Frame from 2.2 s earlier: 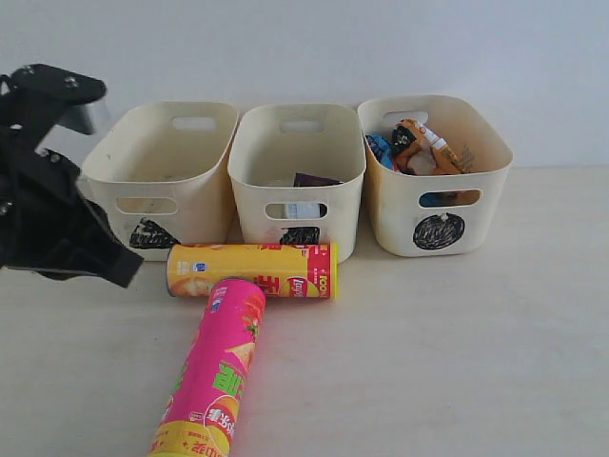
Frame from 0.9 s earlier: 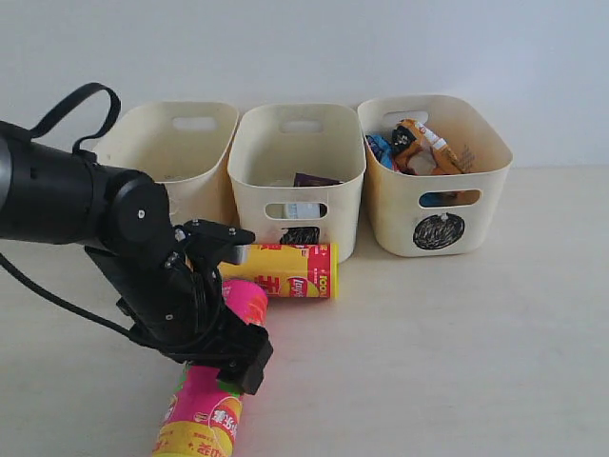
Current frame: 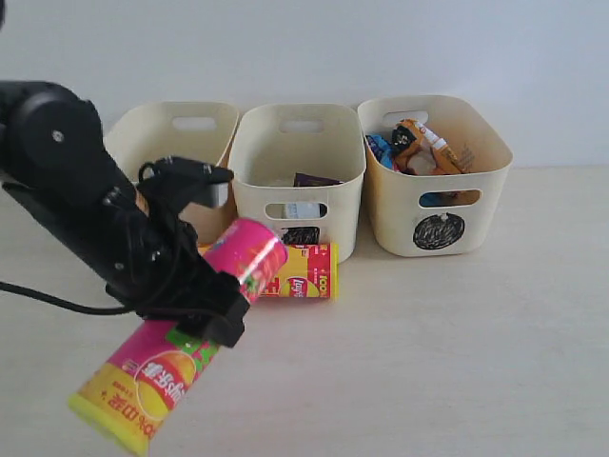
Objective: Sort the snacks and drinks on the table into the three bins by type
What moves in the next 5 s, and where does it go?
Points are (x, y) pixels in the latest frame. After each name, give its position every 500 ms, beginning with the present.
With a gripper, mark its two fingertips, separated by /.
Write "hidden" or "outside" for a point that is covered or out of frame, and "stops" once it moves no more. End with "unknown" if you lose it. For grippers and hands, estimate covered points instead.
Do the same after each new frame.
pink chips can: (182, 334) (150, 103) (144, 66) (161, 91) (170, 127) (181, 184) stops
robot's left gripper: (184, 320)/(236, 347) (142, 94)/(198, 107) (128, 51)/(178, 57) (150, 90)/(193, 96) (153, 109)/(200, 115) (147, 102)/(199, 109) (136, 91)/(138, 92) (144, 161)/(145, 163) (175, 229)/(176, 232) (212, 224)/(216, 297) (219, 229)/(226, 297)

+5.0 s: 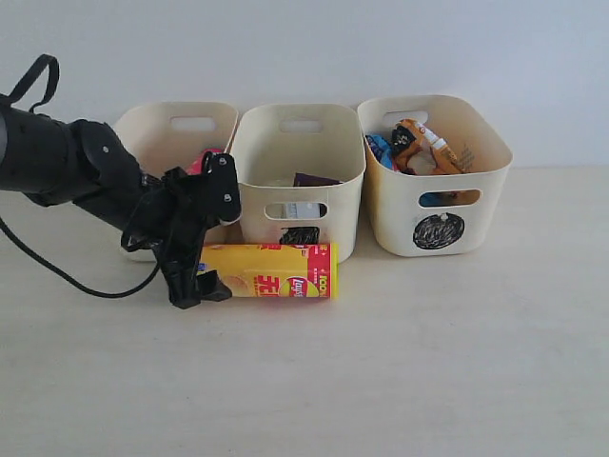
yellow chips can: (252, 270) (252, 270) (253, 271) (277, 279) (295, 260) (290, 189) (241, 144) (192, 99) (169, 115) (165, 160) (165, 160)
robot's left gripper: (219, 229)/(226, 297) (223, 236)/(235, 301) (226, 254)/(233, 304) (253, 269)/(256, 318) (250, 259)/(251, 314) (238, 154)/(254, 213) (135, 51)/(182, 81) (137, 90)/(182, 108) (121, 113)/(166, 123) (116, 99)/(170, 111) (99, 64)/(102, 65)

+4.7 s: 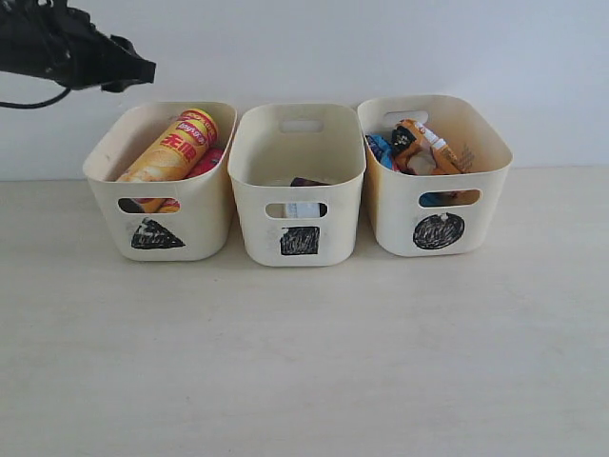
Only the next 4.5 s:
robot's left gripper: (119, 67)/(152, 74) (54, 84)/(57, 85) outside outside outside outside outside outside outside outside

